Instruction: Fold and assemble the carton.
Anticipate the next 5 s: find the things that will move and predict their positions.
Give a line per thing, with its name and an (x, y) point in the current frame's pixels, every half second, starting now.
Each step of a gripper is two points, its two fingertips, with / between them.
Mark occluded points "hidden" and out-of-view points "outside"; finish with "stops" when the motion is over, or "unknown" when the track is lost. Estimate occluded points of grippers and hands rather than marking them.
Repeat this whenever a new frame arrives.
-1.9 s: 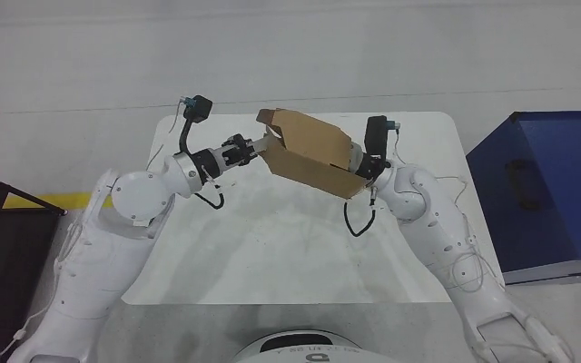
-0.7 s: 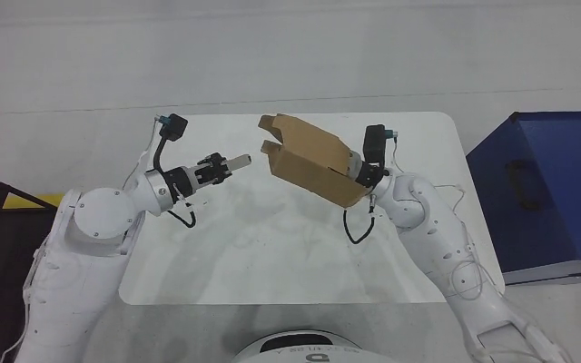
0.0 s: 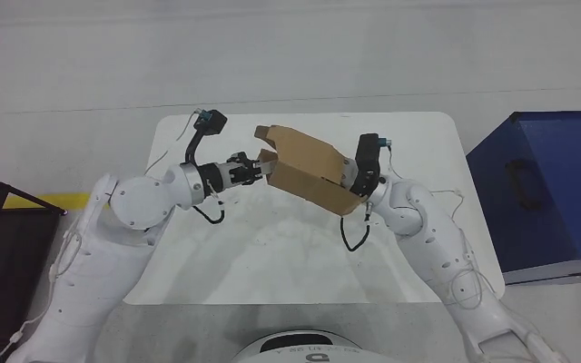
brown cardboard carton: (308, 169) (311, 166) (305, 169) (299, 172) (296, 168) (298, 167) (297, 171) (297, 173) (299, 172) (300, 174) (300, 179)
robot's left gripper: (247, 163)/(284, 165) (214, 161)/(242, 155) (227, 170)/(252, 165) (232, 165)/(257, 161) (226, 175)/(252, 170) (234, 167)/(258, 164) (227, 167)/(242, 168) (253, 165)/(283, 169) (216, 166)/(238, 161) (225, 173)/(249, 169) (237, 169)/(263, 169)
robot's right gripper: (298, 154)/(298, 154) (302, 151)/(303, 151) (296, 154)/(296, 154) (290, 158)/(291, 157) (287, 155)/(287, 155) (288, 156)/(288, 155) (291, 157)/(291, 157) (288, 161)/(288, 161) (290, 159)/(290, 159) (289, 160)/(289, 159) (290, 166)/(290, 165)

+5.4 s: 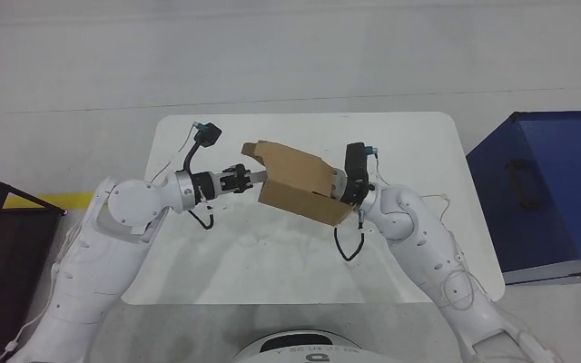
brown cardboard carton: (300, 182) (308, 177) (316, 172) (319, 173) (320, 171) (318, 173) (314, 177) (310, 181) (296, 195) stops
robot's left gripper: (246, 175)/(273, 175) (238, 162)/(262, 161) (237, 133)/(263, 135) (267, 136)/(297, 133) (271, 140)/(302, 140) (265, 143)/(289, 138) (240, 167)/(204, 110) (249, 178)/(216, 119) (258, 187)/(232, 119) (249, 184)/(225, 126) (258, 176)/(242, 134)
robot's right gripper: (286, 169)/(286, 168) (294, 162)/(294, 162) (301, 159)/(302, 159) (302, 160)/(302, 160) (302, 158)/(302, 158) (303, 159)/(303, 158) (301, 164)/(301, 163) (300, 165)/(300, 164) (289, 180)/(289, 180) stops

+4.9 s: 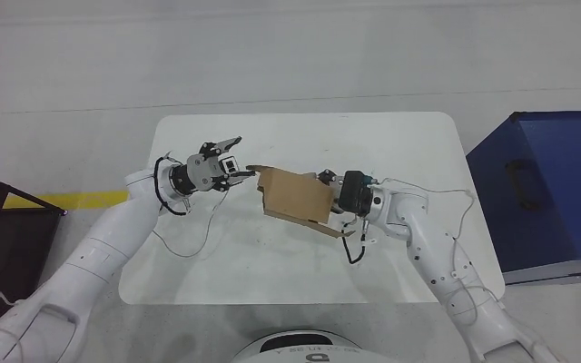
robot's left gripper: (255, 178)/(238, 133) (267, 177)/(256, 142) (268, 182)/(257, 148) (264, 183)/(253, 148) (263, 199)/(245, 139) (265, 191)/(251, 144) (257, 190)/(238, 140) (240, 178)/(216, 130) (240, 178)/(216, 130) (248, 188)/(213, 124) (241, 181)/(206, 118)

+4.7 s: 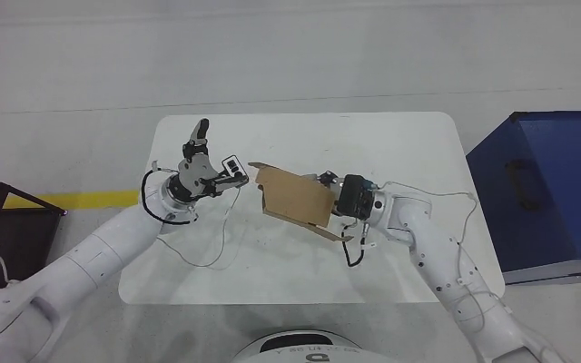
brown cardboard carton: (297, 200) (298, 203) (296, 204) (295, 204) (294, 201) (292, 199) (290, 194) (289, 188) (287, 186) (284, 187) (288, 184)
robot's left gripper: (243, 183)/(205, 119) (253, 182)/(220, 118) (259, 183)/(230, 121) (261, 182)/(232, 122) (270, 186)/(241, 124) (269, 174)/(254, 139) (265, 178)/(255, 153) (252, 182)/(237, 146) (250, 187)/(238, 155) (205, 171)/(172, 121) (238, 143)/(221, 107)
robot's right gripper: (291, 182)/(292, 182) (292, 185)/(292, 184) (291, 186)/(291, 185) (287, 185)/(288, 185) (285, 184)/(285, 183) (281, 181)/(282, 180) (283, 175)/(283, 175) (281, 171)/(281, 170) (279, 168)/(279, 167) (276, 170)/(276, 169) (282, 170)/(282, 169)

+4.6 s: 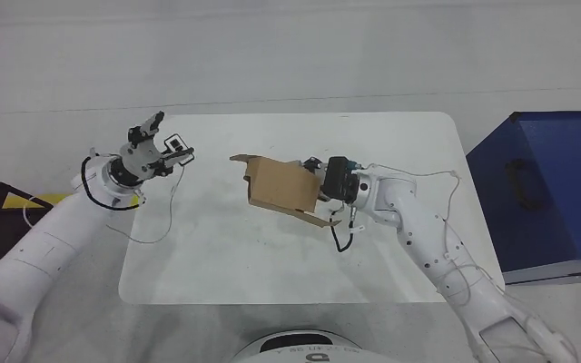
brown cardboard carton: (283, 187) (289, 184) (296, 180) (297, 179) (298, 178) (296, 181) (299, 179) (295, 177) (296, 178) (295, 179) (291, 182)
robot's left gripper: (193, 156)/(159, 110) (246, 148)/(236, 118) (263, 167)/(263, 154) (262, 170)/(263, 160) (264, 176)/(264, 164) (268, 180)/(271, 169) (271, 182)/(273, 171) (276, 177)/(278, 165) (257, 174)/(254, 154) (245, 187)/(235, 161) (269, 193)/(257, 165)
robot's right gripper: (276, 171)/(276, 170) (284, 169)/(284, 168) (287, 164)/(287, 164) (286, 161)/(286, 161) (288, 161)/(288, 160) (287, 161)/(287, 161) (286, 162)/(286, 161) (284, 162)/(284, 161) (286, 160)/(286, 160) (285, 162)/(285, 161) (281, 166)/(281, 165)

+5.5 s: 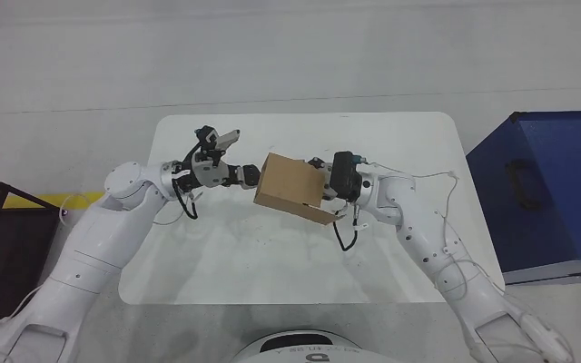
brown cardboard carton: (290, 186) (297, 181) (292, 183) (288, 191) (290, 195) (295, 197) (301, 196) (304, 195) (304, 192) (307, 193) (313, 194)
robot's left gripper: (261, 177)/(238, 131) (265, 203)/(253, 164) (272, 207)/(254, 164) (271, 199)/(253, 153) (267, 214)/(261, 163) (265, 184)/(253, 138) (282, 186)/(276, 146) (262, 186)/(249, 146) (274, 218)/(266, 184) (270, 225)/(270, 178) (256, 215)/(251, 167)
robot's right gripper: (280, 170)/(280, 170) (287, 163)/(287, 162) (283, 167)/(284, 166) (283, 178)/(283, 178) (284, 181)/(284, 180) (284, 182)/(284, 182) (283, 183)/(283, 182) (292, 178)/(292, 177) (295, 174)/(295, 174) (296, 178)/(297, 178) (310, 175)/(310, 175)

